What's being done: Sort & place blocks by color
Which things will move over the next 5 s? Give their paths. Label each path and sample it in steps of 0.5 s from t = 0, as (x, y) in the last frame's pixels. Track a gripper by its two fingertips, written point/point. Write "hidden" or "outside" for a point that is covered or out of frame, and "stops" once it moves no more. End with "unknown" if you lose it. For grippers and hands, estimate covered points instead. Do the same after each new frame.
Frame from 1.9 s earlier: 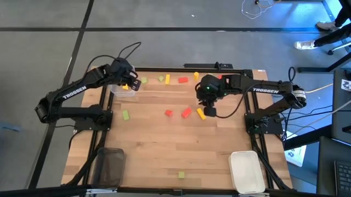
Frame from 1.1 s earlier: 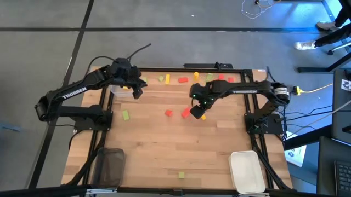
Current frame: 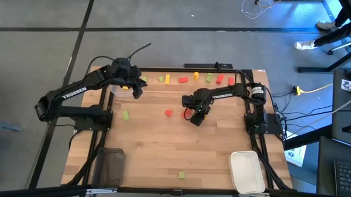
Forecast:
yellow rectangular block: (201, 114) hidden (182, 96) (180, 95) (175, 98) (171, 101) (170, 101) (170, 102) (170, 101) (166, 96) (149, 78)
robot's left gripper: (146, 83)/(147, 84) (147, 83)/(147, 84) (151, 81)/(151, 84) (155, 80)/(155, 83) (156, 80)/(155, 84) (162, 94)/(160, 96) (167, 98)/(166, 100) (169, 99)/(168, 101) (171, 99)/(170, 100) (168, 96)/(167, 98) (152, 78)/(152, 80)
robot's right gripper: (202, 118)/(204, 116) (200, 115)/(202, 112) (186, 102)/(188, 99) (183, 101)/(185, 98) (179, 103)/(180, 100) (173, 105)/(174, 102) (173, 106)/(174, 103) (173, 106)/(173, 103) (173, 105)/(173, 103) (175, 105)/(175, 99) (184, 89)/(185, 81)

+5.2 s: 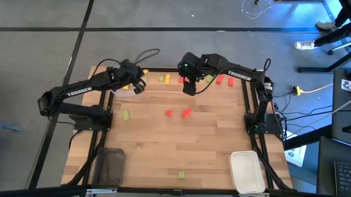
yellow rectangular block: (144, 72) (131, 79) (129, 82) (128, 84) stops
robot's left gripper: (139, 72)/(140, 74) (121, 83)/(122, 84) (119, 88)/(122, 89) (119, 85)/(123, 87) (130, 73)/(134, 75) (139, 66)/(143, 69) stops
robot's right gripper: (185, 84)/(188, 77) (185, 83)/(187, 75) (185, 83)/(187, 75) (185, 83)/(187, 75) (190, 74)/(195, 69) (193, 76)/(199, 71) stops

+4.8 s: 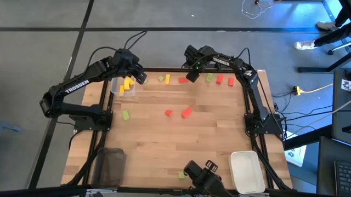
yellow block: hidden hidden hidden (171, 68) (159, 70) (157, 70) (156, 70) (156, 71) (156, 72) (154, 73) (153, 73)
robot's left gripper: (140, 68)/(144, 70) (140, 68)/(144, 70) (140, 67)/(144, 71) (147, 71)/(148, 76) (154, 70)/(155, 75) (154, 67)/(155, 72) (153, 68)/(154, 73) (155, 70)/(156, 75) (156, 72)/(157, 77) (144, 67)/(146, 72) (139, 70)/(140, 75)
robot's right gripper: (195, 76)/(198, 73) (194, 77)/(196, 75) (188, 73)/(190, 71) (171, 68)/(173, 65) (160, 71)/(161, 67) (158, 71)/(158, 68) (156, 73)/(157, 68) (155, 74)/(156, 70) (155, 75)/(156, 71) (153, 73)/(154, 69) (153, 72)/(153, 68)

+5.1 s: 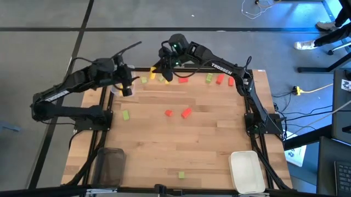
robot's left gripper: (138, 70)/(139, 76) (137, 71)/(140, 76) (138, 73)/(140, 79) (138, 74)/(139, 80) (136, 77)/(137, 83) (138, 80)/(138, 88) (137, 79)/(137, 88) (138, 76)/(139, 86) (141, 72)/(143, 82) (145, 70)/(148, 78) (149, 69)/(152, 76)
robot's right gripper: (153, 71)/(153, 67) (153, 71)/(153, 67) (153, 71)/(153, 67) (153, 72)/(153, 69) (153, 72)/(153, 69) (153, 72)/(153, 69) (153, 72)/(153, 69) (149, 71)/(149, 67) (148, 71)/(147, 67) stops

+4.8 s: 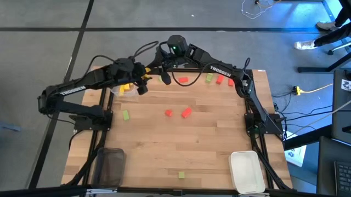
robot's left gripper: (148, 69)/(152, 77) (150, 72)/(152, 76) (143, 72)/(145, 76) (117, 75)/(120, 77) (119, 82)/(123, 83) (119, 87)/(123, 88) (118, 88)/(124, 89) (133, 83)/(137, 86) (142, 85)/(144, 91) (143, 89)/(145, 95) (144, 90)/(145, 96)
robot's right gripper: (147, 73)/(146, 69) (147, 73)/(146, 69) (149, 71)/(148, 65) (159, 61)/(159, 56) (163, 65)/(163, 60) (173, 72)/(172, 67) (174, 74)/(173, 69) (185, 83)/(184, 79) (188, 92)/(186, 87) (186, 95)/(185, 93) (186, 99)/(184, 94)

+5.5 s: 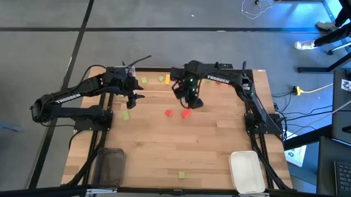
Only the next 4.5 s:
robot's right gripper: (190, 108)/(188, 104) (196, 119)/(194, 116) (194, 125)/(192, 122) (182, 112)/(181, 107) (182, 111)/(182, 108) (183, 113)/(181, 107) (188, 116)/(185, 111) stops

